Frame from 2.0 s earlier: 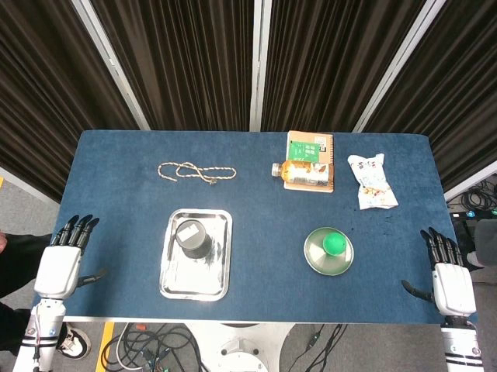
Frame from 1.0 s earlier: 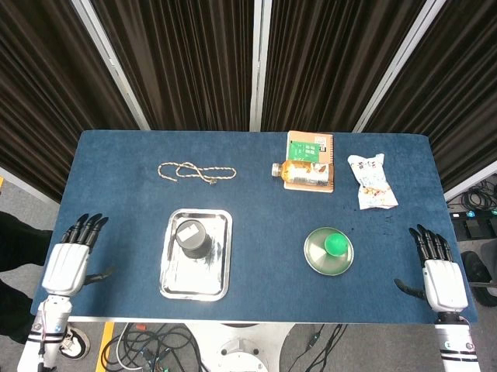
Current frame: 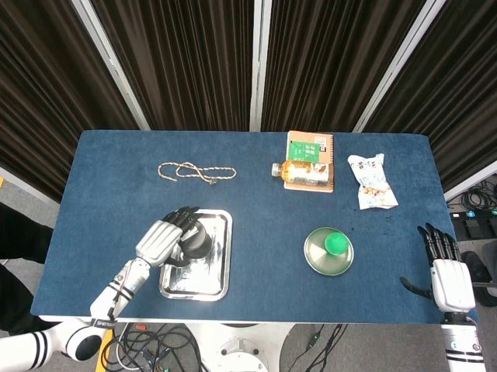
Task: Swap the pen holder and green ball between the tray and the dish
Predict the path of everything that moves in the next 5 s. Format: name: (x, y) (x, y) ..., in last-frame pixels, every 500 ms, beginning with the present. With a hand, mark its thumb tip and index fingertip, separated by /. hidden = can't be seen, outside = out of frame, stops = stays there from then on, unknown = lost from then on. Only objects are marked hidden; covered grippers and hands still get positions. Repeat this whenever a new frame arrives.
black cylindrical pen holder: (193, 239) (194, 239) (206, 236) (232, 227) (257, 222) (263, 222) stops
left robot hand: (189, 262)/(202, 215) (190, 260)/(206, 215) (200, 251)/(214, 216) (224, 242)/(244, 210) (247, 235)/(272, 206) (251, 234)/(278, 205) (243, 233)/(270, 199) (199, 238)/(212, 198) (131, 250)/(127, 204) (120, 262)/(112, 219) (122, 263)/(112, 221)
right robot hand: (401, 277)/(418, 226) (401, 277)/(419, 227) (401, 277)/(419, 226) (406, 276)/(426, 226) (412, 276)/(436, 227) (415, 277)/(439, 228) (413, 277)/(435, 228) (394, 271)/(407, 221) (361, 259)/(358, 210) (339, 261)/(330, 217) (335, 257)/(328, 226)

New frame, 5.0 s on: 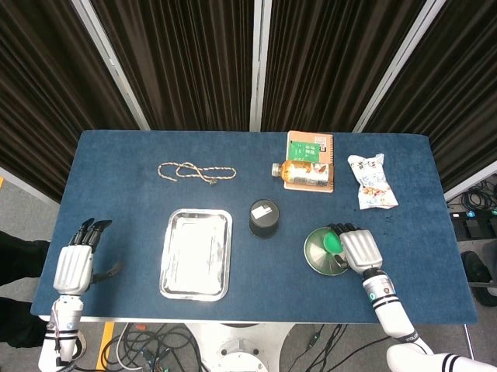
black cylindrical pen holder: (264, 219) (264, 219) (264, 219) (264, 219) (264, 219) (264, 219) (264, 219) (264, 219) (268, 215) (324, 231) (330, 243)
green ball: (335, 243) (328, 242) (285, 260) (266, 263) stops
left robot hand: (122, 263)/(112, 221) (118, 265)/(109, 222) (110, 270)/(102, 227) (109, 274)/(101, 233) (109, 274)/(101, 233) (110, 274)/(100, 233) (109, 276)/(99, 235) (107, 276)/(98, 235) (109, 276)/(99, 234) (113, 274)/(105, 232) (114, 274)/(106, 232)
right robot hand: (335, 257)/(328, 226) (329, 257)/(322, 228) (291, 274)/(275, 246) (273, 276)/(256, 250) (275, 279)/(251, 243) (280, 262)/(260, 220) (274, 243)/(254, 198) (269, 236)/(250, 195) (273, 229)/(258, 196) (329, 249)/(318, 212) (336, 261)/(325, 223)

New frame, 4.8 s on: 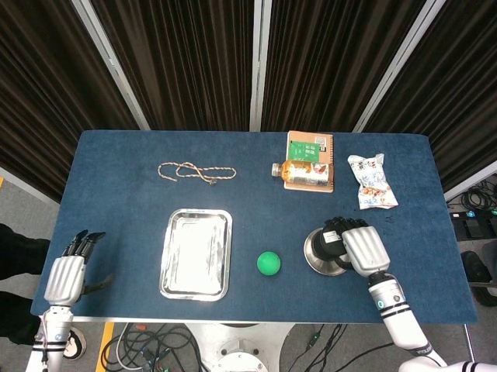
green ball: (269, 263) (269, 263) (269, 263) (269, 263) (269, 263) (269, 264) (268, 268) (237, 254) (205, 245) (195, 243) (193, 241)
left robot hand: (113, 274)/(106, 232) (114, 274)/(106, 232) (158, 273)/(161, 231) (203, 274)/(218, 234) (252, 283)/(279, 250) (258, 287)/(285, 259) (262, 285)/(284, 262) (236, 270)/(250, 245) (206, 260)/(216, 234) (191, 256)/(198, 221) (137, 271)/(133, 228)
right robot hand: (336, 260)/(325, 224) (336, 262)/(325, 222) (363, 255)/(371, 205) (391, 248)/(417, 190) (415, 246)/(452, 189) (406, 235)/(442, 177) (407, 236)/(443, 179) (399, 249)/(427, 192) (373, 264)/(384, 207) (356, 270)/(357, 215) (368, 282)/(372, 230)

